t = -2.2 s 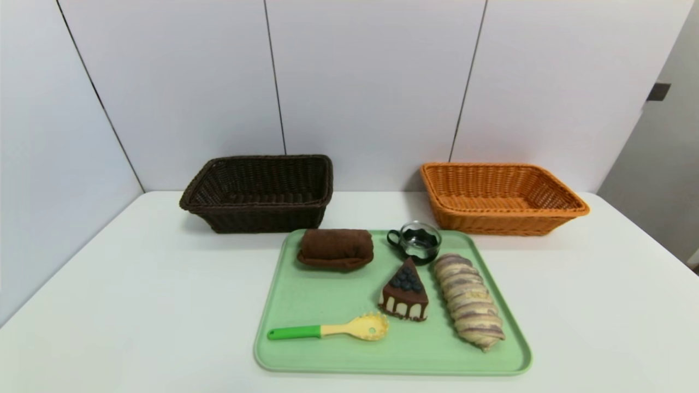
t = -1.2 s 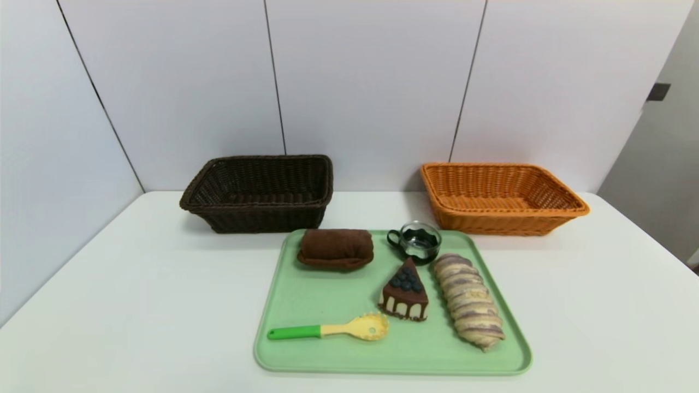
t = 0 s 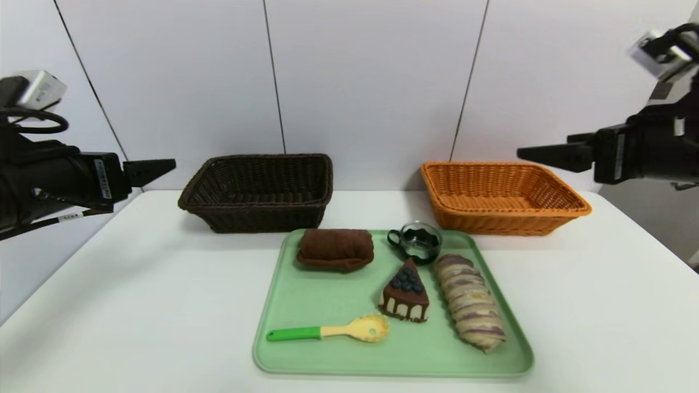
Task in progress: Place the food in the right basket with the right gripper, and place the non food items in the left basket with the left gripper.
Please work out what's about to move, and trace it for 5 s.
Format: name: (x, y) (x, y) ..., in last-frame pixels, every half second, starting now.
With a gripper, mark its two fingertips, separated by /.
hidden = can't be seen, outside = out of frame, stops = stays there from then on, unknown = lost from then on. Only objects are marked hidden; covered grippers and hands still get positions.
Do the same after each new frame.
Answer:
striped bread roll: (469, 300) (469, 300) (469, 300) (469, 300) (469, 300) (467, 300) (472, 294) (489, 236) (510, 170) (518, 153) (531, 164)
robot's left gripper: (106, 160)/(167, 161) (131, 179)/(186, 179) (133, 179)/(188, 181) (133, 186)/(188, 188) (132, 187)/(188, 189) (132, 183)/(188, 186) (132, 182)/(188, 185) (132, 186)/(188, 189) (128, 187)/(184, 189) (126, 189)/(183, 191) (121, 189)/(179, 192)
robot's right gripper: (530, 151)/(579, 137) (478, 234)/(520, 222) (470, 281)/(511, 264) (467, 309)/(507, 287) (453, 304)/(492, 284) (449, 306)/(482, 288) (463, 295)/(470, 291) (478, 239)/(482, 237) (509, 167)/(513, 166) (520, 148)/(524, 147) (538, 166)/(542, 165)

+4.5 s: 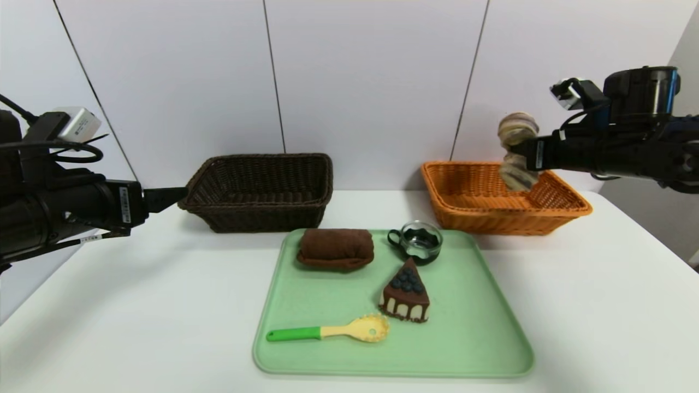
striped bread roll: (519, 152) (532, 164) (536, 173) (507, 182) (485, 193) (481, 195) (481, 195) hidden hidden hidden (481, 195)
chocolate cake slice: (404, 293) (404, 293) (404, 293) (404, 293) (404, 293) (404, 293) (404, 293) (404, 293) (404, 293) (409, 292) (421, 291)
robot's left gripper: (126, 189)/(182, 191) (121, 189)/(179, 192) (120, 191)/(178, 194) (118, 191)/(177, 194) (117, 196)/(176, 199) (115, 198)/(175, 202) (128, 205)/(186, 211) (130, 206)/(188, 213) (135, 210)/(192, 216) (137, 201)/(193, 206) (138, 201)/(194, 207)
robot's right gripper: (521, 149)/(525, 148) (539, 167)/(544, 166) (531, 171)/(549, 168) (529, 166)/(564, 160) (510, 163)/(555, 152) (473, 246)/(522, 233) (433, 280)/(493, 269) (388, 275)/(446, 272) (384, 289)/(440, 285) (381, 294)/(434, 289) (396, 297)/(423, 294)

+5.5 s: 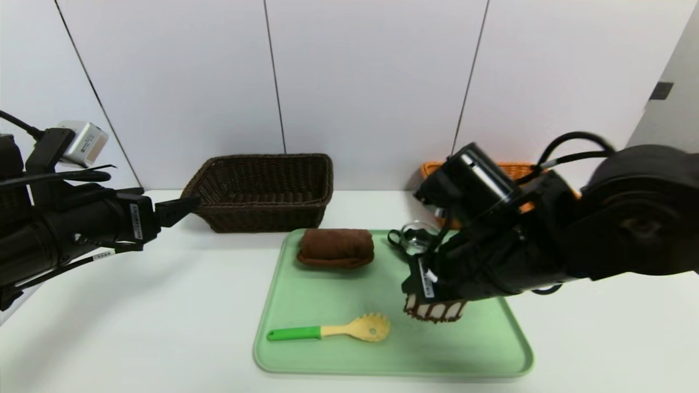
chocolate cake slice: (434, 293) (498, 211) (540, 154) (528, 169) (528, 192) (531, 200) hidden hidden (531, 200) stops
robot's right gripper: (408, 293)/(436, 289) (495, 194)/(523, 193) (528, 160)/(553, 154) (513, 170)/(534, 165) (506, 175)/(540, 167) (506, 167)/(549, 157) (491, 187)/(539, 172) (477, 270)/(519, 237) (461, 287)/(501, 256) (437, 281)/(475, 254) (425, 272)/(462, 250)

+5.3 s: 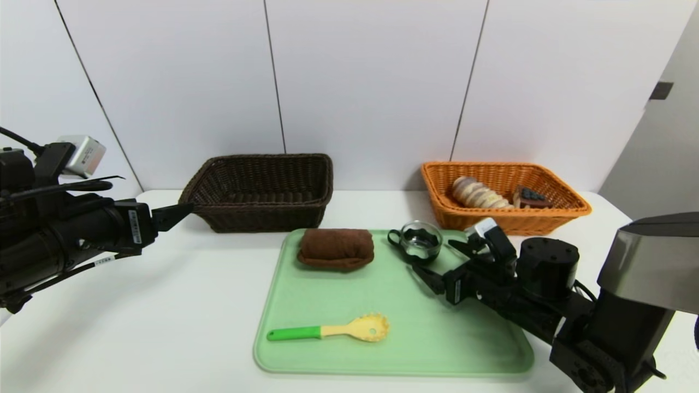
glass cup with black handle: (417, 242) (419, 241) (421, 239) (402, 231) (394, 237) (395, 237) (395, 237) (396, 237) (396, 237) (398, 234) (394, 203)
robot's right gripper: (420, 266)/(456, 245) (406, 255)/(440, 235) (403, 254)/(436, 236) (416, 246)/(424, 241) (420, 252)/(421, 252) (415, 259)/(432, 249) (400, 263)/(428, 245) (386, 249)/(419, 229) (383, 248)/(416, 229) (387, 246)/(411, 233) (385, 225)/(410, 210)

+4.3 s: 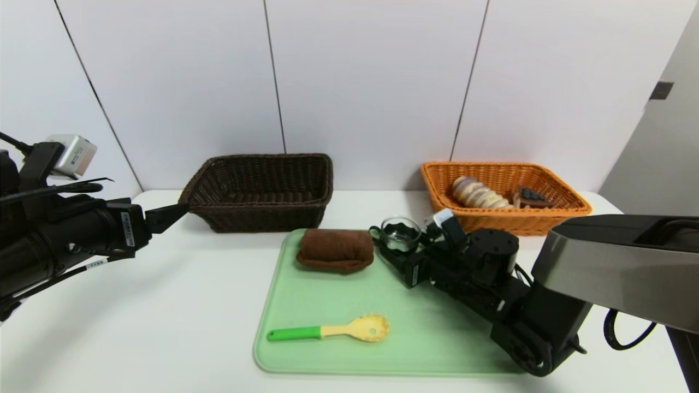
glass cup with black handle: (399, 237) (398, 230) (389, 169) (366, 112) (323, 121) (298, 142) (295, 173) (298, 173) stops
robot's right gripper: (387, 247)/(412, 233) (386, 242)/(410, 228) (386, 196)/(413, 180) (351, 126)/(383, 112) (295, 131)/(326, 117) (282, 165)/(311, 151) (286, 185)/(313, 171) (288, 186)/(315, 171) (290, 180)/(317, 166) stops

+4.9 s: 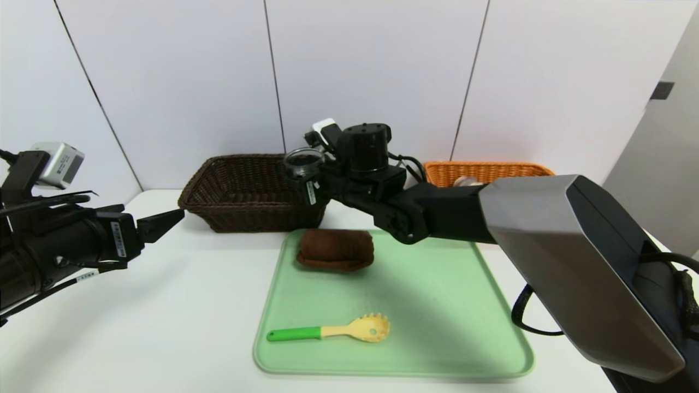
glass cup with black handle: (305, 167) (287, 194) (283, 196) (280, 198) (277, 199) (277, 199) (277, 199) (277, 199) (277, 199) hidden hidden
robot's left gripper: (120, 212)/(178, 213) (119, 211)/(177, 213) (117, 211)/(176, 211) (117, 204)/(175, 202) (121, 204)/(178, 201) (146, 205)/(200, 204) (211, 224)/(261, 241) (219, 239)/(245, 300) (238, 266)/(208, 350) (286, 263)/(267, 338) (312, 267)/(298, 335)
robot's right gripper: (293, 177)/(320, 163) (289, 173)/(323, 156) (291, 169)/(329, 150) (348, 140)/(391, 123) (489, 159)/(544, 146) (582, 183)/(654, 175) (593, 206)/(665, 199) (594, 216)/(663, 207) (594, 242)/(659, 229) (593, 250)/(657, 235) (592, 251)/(656, 236)

